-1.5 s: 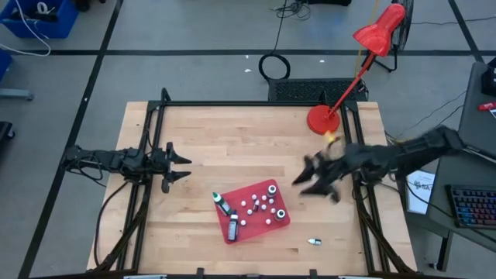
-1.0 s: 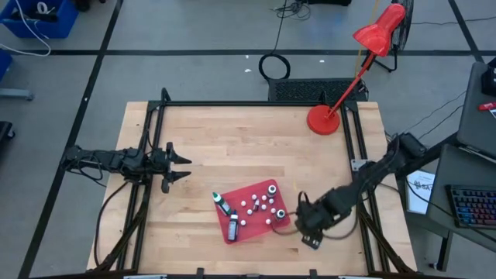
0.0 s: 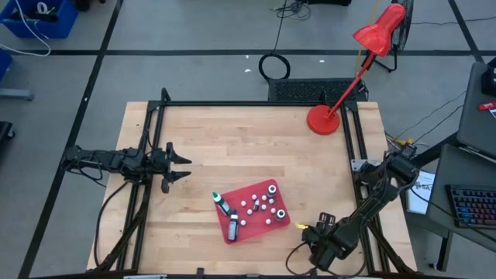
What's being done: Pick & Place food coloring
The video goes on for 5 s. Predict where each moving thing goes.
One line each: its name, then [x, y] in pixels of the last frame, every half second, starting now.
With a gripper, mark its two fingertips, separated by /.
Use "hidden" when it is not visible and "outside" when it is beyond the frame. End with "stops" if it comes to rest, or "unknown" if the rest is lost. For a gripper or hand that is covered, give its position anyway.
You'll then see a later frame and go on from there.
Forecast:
small food coloring bottle: hidden hidden [302, 230] [295, 226] [282, 220] [280, 218] [278, 217] stops
robot's left gripper: [193, 162]/[192, 173] [193, 162]/[192, 173] [193, 160]/[192, 171] [193, 161]/[191, 170] [209, 169]/[208, 179] [258, 208]/[255, 221] [278, 214]/[274, 226] [280, 203]/[278, 216] [277, 202]/[275, 213] [277, 204]/[275, 216] [277, 208]/[275, 220]
robot's right gripper: [313, 248]/[315, 237] [316, 240]/[318, 233] [309, 232]/[309, 229] [286, 228]/[286, 225] [278, 221]/[278, 218] [276, 219]/[276, 216] [275, 219]/[275, 216] stops

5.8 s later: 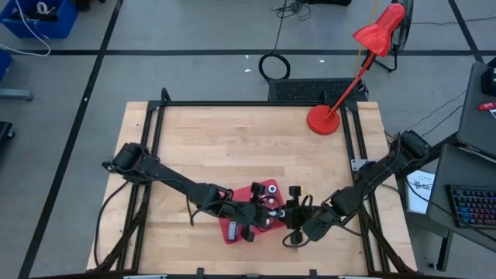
small food coloring bottle: [275, 213] hidden hidden hidden hidden hidden hidden [227, 207] stops
robot's left gripper: [275, 210]/[274, 213] [245, 201]/[245, 204] [238, 206]/[237, 209] [237, 198]/[237, 201] [237, 202]/[237, 205] [239, 200]/[239, 203] [241, 196]/[241, 209] [227, 191]/[222, 206] [191, 168]/[188, 182] stops
robot's right gripper: [273, 216]/[273, 211] [271, 223]/[271, 211] [270, 224]/[270, 213] [273, 231]/[272, 219] [273, 231]/[273, 220] [273, 231]/[273, 220] [274, 230]/[273, 219] [298, 222]/[296, 210] [322, 201]/[320, 190] [342, 188]/[336, 178] [338, 198]/[333, 188]

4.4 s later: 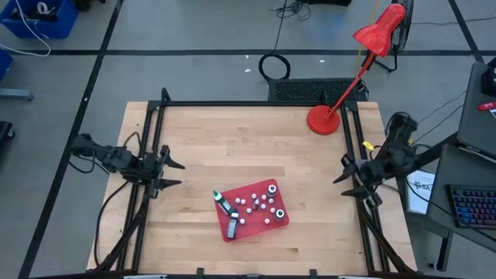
robot's right gripper: [342, 191]/[336, 180] [338, 197]/[333, 186] [341, 208]/[334, 199] [334, 209]/[328, 199] stops

